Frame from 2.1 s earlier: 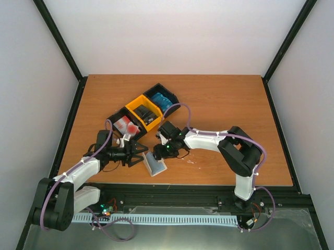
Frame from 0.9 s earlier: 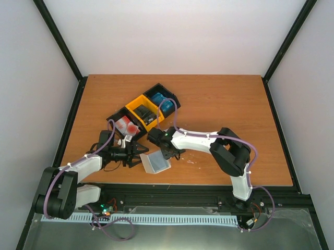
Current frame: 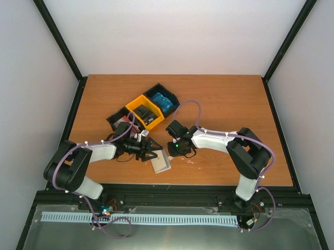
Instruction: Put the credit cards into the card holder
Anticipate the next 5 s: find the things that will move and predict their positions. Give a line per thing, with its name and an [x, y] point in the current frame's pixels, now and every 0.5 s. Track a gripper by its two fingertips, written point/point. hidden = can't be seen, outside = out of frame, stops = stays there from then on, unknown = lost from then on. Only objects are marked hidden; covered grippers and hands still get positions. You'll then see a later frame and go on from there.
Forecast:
robot's left gripper: [158, 156]/[162, 148] [158, 155]/[160, 152] [158, 155]/[161, 152] [149, 159]/[156, 154] [148, 165]/[155, 159] [147, 166]/[155, 160] [147, 167]/[154, 162] [150, 166]/[155, 163] stops
robot's right gripper: [171, 153]/[174, 153] [165, 156]/[165, 156] [163, 157]/[163, 157] [164, 155]/[167, 155] [167, 155]/[170, 155] [168, 155]/[169, 155] [163, 155]/[163, 155] [159, 157]/[159, 157] stops

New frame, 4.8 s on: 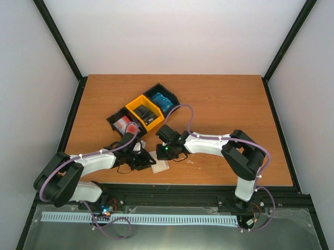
robot's left gripper: [151, 167]/[155, 164] [152, 167]/[156, 165] [152, 167]/[156, 165] [152, 167]/[156, 165] [153, 167]/[156, 165] [154, 167]/[157, 165] [155, 167]/[157, 165] [155, 166]/[159, 163] [150, 165]/[155, 162] [155, 165]/[158, 164] [144, 158]/[154, 154]
robot's right gripper: [158, 157]/[159, 157] [158, 158]/[158, 158] [158, 158]/[158, 158] [159, 158]/[159, 158] [158, 158]/[158, 158] [158, 159]/[159, 159] [158, 160]/[158, 160] [159, 157]/[162, 157] [164, 159]/[175, 159] [166, 167]/[172, 166] [170, 156]/[182, 156]

